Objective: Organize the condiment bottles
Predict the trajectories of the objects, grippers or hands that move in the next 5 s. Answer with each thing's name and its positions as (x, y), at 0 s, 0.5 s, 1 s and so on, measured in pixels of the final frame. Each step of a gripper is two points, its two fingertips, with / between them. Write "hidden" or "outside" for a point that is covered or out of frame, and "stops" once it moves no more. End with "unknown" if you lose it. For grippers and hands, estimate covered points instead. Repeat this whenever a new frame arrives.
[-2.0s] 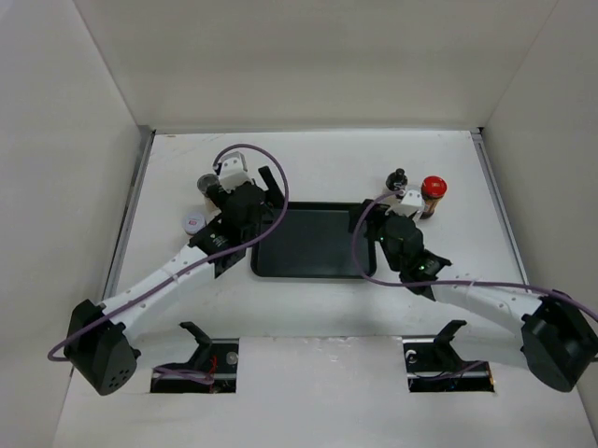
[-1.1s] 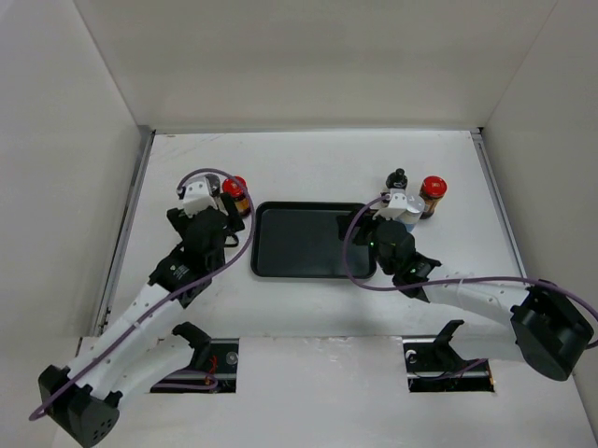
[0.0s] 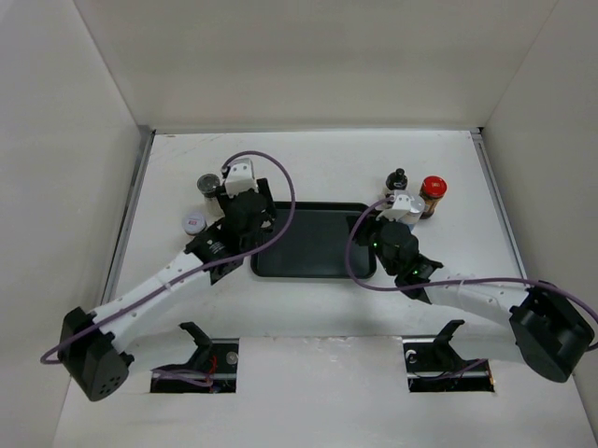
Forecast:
white shaker with blue label and silver lid: (263, 215) (273, 204) stops
red-lidded sauce jar: hidden (236, 196) (236, 196) hidden (236, 196) (236, 196) (236, 196) (236, 196) hidden hidden (303, 203)
robot's left gripper: (241, 198)/(263, 194) (258, 198)/(278, 196) (258, 194)/(281, 191) (241, 178)/(275, 171) (215, 194)/(246, 182) (221, 190)/(249, 177) (223, 196)/(245, 185) (222, 200)/(244, 190) (221, 203)/(245, 194) (252, 222)/(278, 220) (291, 201)/(314, 200)
robot's right gripper: (348, 216)/(357, 216) (349, 215)/(356, 216) (347, 215)/(359, 215) (348, 216)/(360, 217) (347, 217)/(360, 217) (346, 218)/(359, 218) (345, 218)/(359, 218) (346, 217)/(359, 217) (348, 214)/(361, 215) (355, 212)/(369, 214) (364, 209)/(378, 211)

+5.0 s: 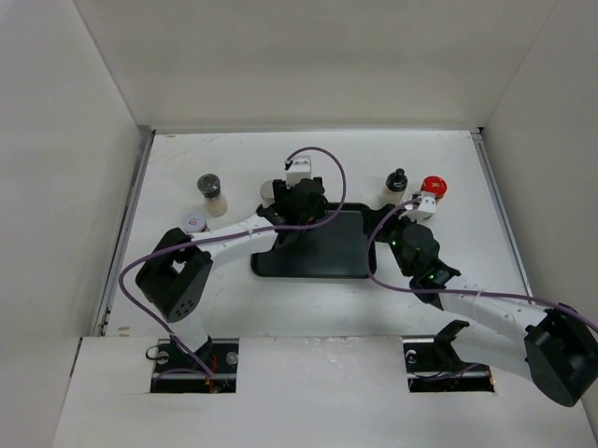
white shaker with blue label and silver lid: (410, 214) (410, 214) (410, 214) (409, 214) (406, 216) (405, 215) (394, 214) (345, 208) (329, 205) stops
robot's left gripper: (290, 199)/(314, 198) (288, 193)/(313, 193) (292, 183)/(323, 183) (300, 185)/(310, 185) (307, 229)/(315, 232) (305, 231)/(314, 234) (295, 229)/(306, 232) (288, 228)/(303, 230) stops
robot's right gripper: (364, 209)/(378, 211) (363, 209)/(379, 212) (373, 210)/(379, 211) (380, 209)/(384, 210) (406, 196)/(431, 206) (402, 202)/(429, 210) (389, 194)/(411, 198) (332, 190)/(353, 189) (321, 194)/(343, 193) (357, 172)/(383, 176) (379, 183)/(406, 189)

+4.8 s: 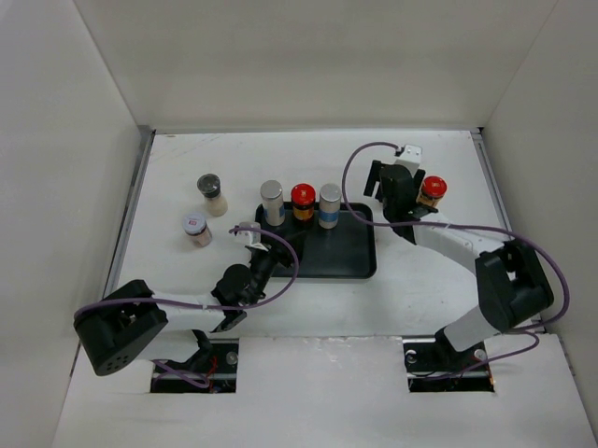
red-lidded sauce jar: (429, 197) (429, 197) (429, 197) (429, 197) (429, 197) (429, 197) hidden hidden (384, 225) (364, 236) (354, 242)
robot's left gripper: (287, 227)/(304, 230) (287, 228)/(305, 231) (286, 228)/(305, 231) (285, 228)/(304, 230) (285, 228)/(304, 231) (286, 229)/(306, 232) (286, 229)/(306, 232) (286, 229)/(306, 232) (286, 229)/(306, 232) (270, 221)/(291, 219) (223, 219)/(253, 207)
robot's right gripper: (375, 180)/(403, 186) (384, 178)/(407, 184) (375, 184)/(396, 187) (351, 200)/(371, 201) (353, 194)/(380, 196) (424, 182)/(453, 196) (417, 185)/(444, 196) (417, 192)/(439, 201) (373, 214)/(399, 216) (347, 234)/(372, 232) (339, 234)/(371, 230)

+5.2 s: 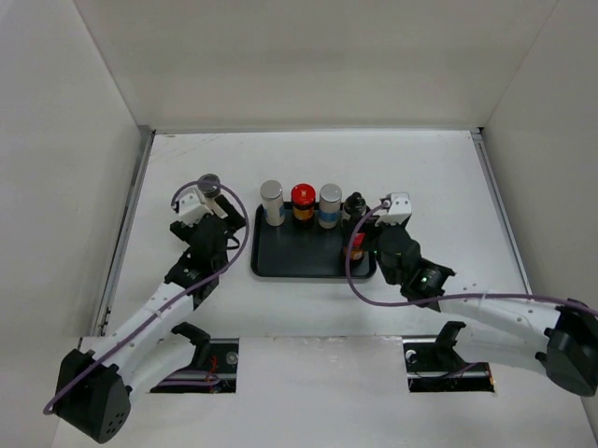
robot's left gripper: (200, 223)/(230, 206) (178, 231)/(206, 212) (184, 228)/(201, 217) (211, 216)/(232, 206) (299, 235)/(320, 237) (313, 238)/(334, 241) (299, 221)/(332, 222) (196, 198)/(225, 182) (194, 192)/(220, 178) (200, 195)/(219, 186) (248, 218)/(270, 216)
robot's right gripper: (345, 219)/(377, 217) (351, 223)/(368, 221) (341, 225)/(369, 222) (344, 225)/(373, 222) (362, 217)/(391, 220) (362, 217)/(392, 220) (362, 217)/(392, 220) (366, 217)/(388, 220) (357, 221)/(384, 222) stops

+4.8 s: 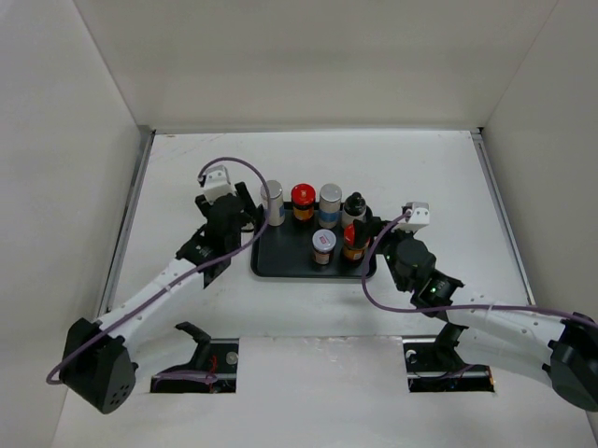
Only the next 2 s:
robot's left gripper: (224, 205)/(246, 198) (275, 231)/(298, 232) (272, 234)/(307, 234) (244, 214)/(279, 207) (207, 227)/(235, 209)
robot's right gripper: (355, 220)/(383, 221) (355, 219)/(383, 220) (355, 218)/(384, 220) (365, 218)/(395, 221) (391, 209)/(418, 222)

